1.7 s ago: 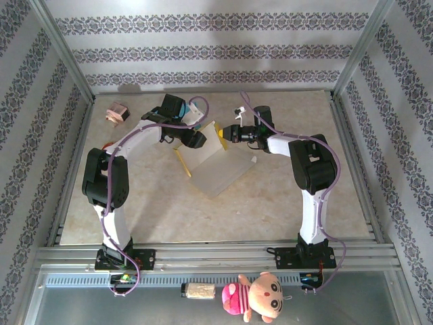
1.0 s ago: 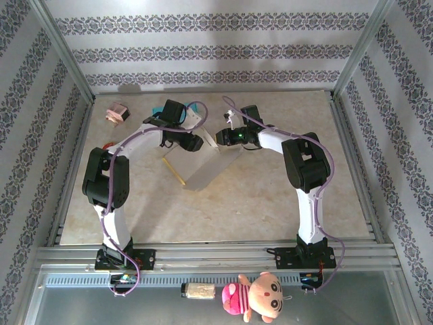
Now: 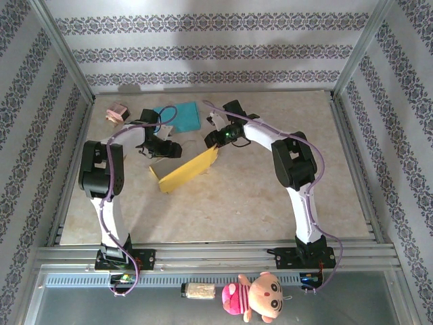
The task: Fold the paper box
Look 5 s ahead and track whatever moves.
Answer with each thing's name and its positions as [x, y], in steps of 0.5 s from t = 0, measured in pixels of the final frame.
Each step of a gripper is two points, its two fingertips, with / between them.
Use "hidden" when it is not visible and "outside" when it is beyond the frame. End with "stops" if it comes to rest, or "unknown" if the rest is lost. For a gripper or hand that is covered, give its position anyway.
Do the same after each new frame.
yellow paper box: [185, 164] [186, 168] [187, 170] [188, 165] [196, 158] [193, 162] stops
robot's left gripper: [168, 156]/[180, 156] [170, 162]/[176, 163] [167, 164]/[172, 167] [166, 162]/[166, 163] [170, 137]/[171, 137] [176, 133]/[176, 133] [177, 131]/[177, 131] [177, 132]/[177, 132] [177, 135]/[177, 135] stops
robot's right gripper: [206, 145]/[210, 143] [205, 146]/[210, 144] [208, 134]/[214, 132] [211, 131]/[218, 128] [222, 112]/[231, 108] [230, 135]/[235, 131] [217, 143]/[221, 138] [209, 143]/[213, 139] [204, 143]/[211, 138] [202, 143]/[209, 137] [199, 142]/[204, 138]

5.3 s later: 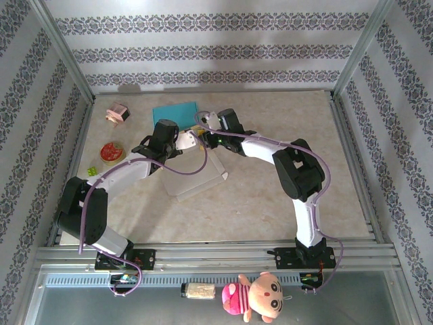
yellow paper box: [191, 164] [192, 163] [192, 163] [193, 163] [192, 161] [193, 169] [196, 179] [199, 182] [199, 182] [195, 180] [189, 175]
robot's left gripper: [175, 137]/[176, 138] [173, 131]/[181, 143] [135, 140]/[149, 132] [156, 158]/[164, 149] [156, 156]/[163, 150] [146, 149]/[159, 140] [165, 143]/[180, 139] [180, 153]/[190, 148] [188, 152]/[193, 149] [188, 151]/[193, 148] [184, 145]/[190, 142]
robot's right gripper: [200, 138]/[204, 135] [202, 133]/[203, 133] [201, 135]/[202, 135] [199, 137]/[202, 135] [196, 133]/[198, 132] [195, 135]/[195, 135] [197, 152]/[197, 151] [196, 153]/[196, 152] [195, 158]/[198, 154] [197, 156]/[198, 155] [193, 149]/[194, 149]

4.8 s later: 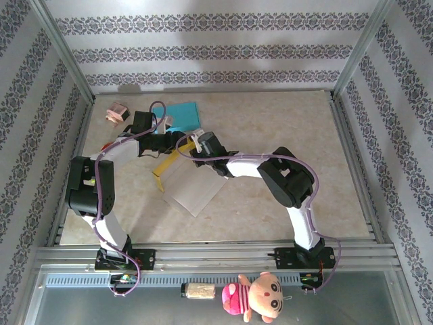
yellow paper box: [190, 176] [188, 174] [232, 162] [231, 167] [229, 172] [228, 175] [229, 173] [228, 173] [227, 173] [226, 164] [225, 153]
robot's left gripper: [184, 146]/[190, 143] [179, 147]/[190, 141] [144, 123]/[158, 116] [146, 144]/[159, 134] [146, 145]/[160, 135] [153, 139]/[171, 144] [196, 133]/[202, 156] [208, 135]/[209, 158] [209, 142]/[210, 147] [214, 130]/[214, 130] [200, 117]/[201, 117]
robot's right gripper: [194, 151]/[196, 149] [193, 148]/[194, 148] [221, 131]/[221, 131] [210, 167]/[210, 167] [207, 173]/[200, 167] [204, 154]/[207, 136] [248, 162]/[272, 156] [257, 174]/[269, 171] [261, 170]/[264, 169] [258, 160]/[259, 160] [247, 123]/[247, 123]

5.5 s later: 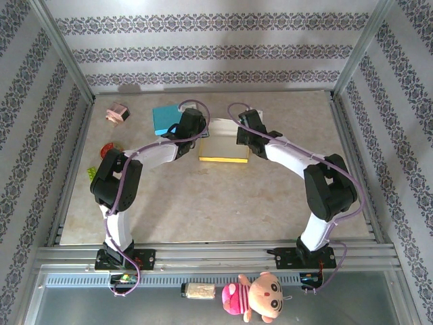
yellow paper box: [224, 142] [224, 144] [220, 145] [216, 145] [214, 144] [213, 141] [213, 140] [216, 141] [219, 142] [220, 139] [225, 141]
robot's left gripper: [201, 125]/[202, 124] [201, 129]/[202, 129] [202, 138]/[203, 138] [201, 162]/[204, 161] [173, 123]/[180, 120] [181, 128]/[191, 124] [186, 142]/[191, 139] [187, 144]/[193, 141] [189, 144]/[195, 142] [187, 149]/[196, 146] [187, 124]/[198, 122]
robot's right gripper: [247, 132]/[247, 133] [247, 135]/[247, 135] [247, 137]/[247, 137] [241, 142]/[241, 142] [239, 142]/[240, 142] [237, 145]/[238, 145] [235, 161]/[240, 160] [229, 166]/[242, 161] [233, 139]/[245, 142] [235, 145]/[247, 146] [243, 144]/[249, 146]

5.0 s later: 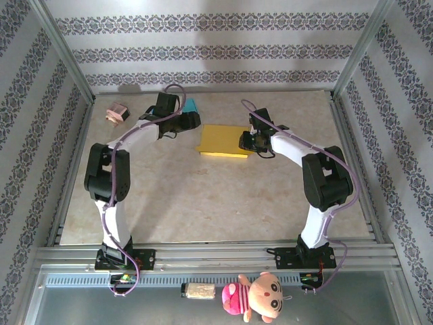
yellow paper box: [225, 141] [223, 144] [224, 144] [221, 148] [219, 151] [217, 153] [220, 150] [218, 151] [218, 152] [216, 151] [215, 145]
robot's left gripper: [187, 125]/[198, 122] [193, 143]/[203, 140] [195, 146]/[203, 143] [199, 145]/[205, 143] [191, 150]/[200, 146] [182, 157]/[190, 148] [192, 145]/[197, 137] [195, 142]/[201, 133] [199, 152]/[206, 142] [201, 149]/[204, 144] [197, 141]/[200, 137]
robot's right gripper: [243, 144]/[249, 146] [242, 150]/[246, 151] [243, 145]/[253, 147] [241, 144]/[246, 145] [237, 147]/[239, 148] [239, 153]/[240, 153] [240, 153]/[241, 154] [240, 153]/[241, 154] [239, 153]/[240, 154] [238, 153]/[242, 155] [226, 144]/[244, 136]

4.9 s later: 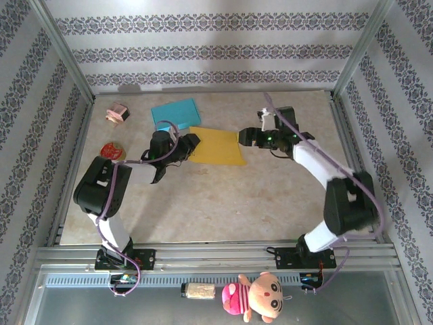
yellow paper box: [216, 146] [213, 145] [211, 145] [208, 144] [212, 157] [214, 164] stops
robot's left gripper: [199, 143]/[201, 139] [191, 134]/[193, 129] [191, 136]/[193, 130] [174, 129]/[181, 116] [126, 125]/[150, 123] [145, 136]/[169, 147] [151, 142]/[173, 149] [169, 147]/[181, 151] [178, 153]/[184, 156] [184, 153]/[184, 153] [187, 153]/[187, 153]
robot's right gripper: [238, 138]/[252, 139] [209, 172]/[218, 149] [208, 144]/[213, 132] [212, 149]/[215, 140] [213, 148]/[213, 140] [212, 167]/[211, 156] [212, 165]/[211, 157] [211, 163]/[211, 157] stops

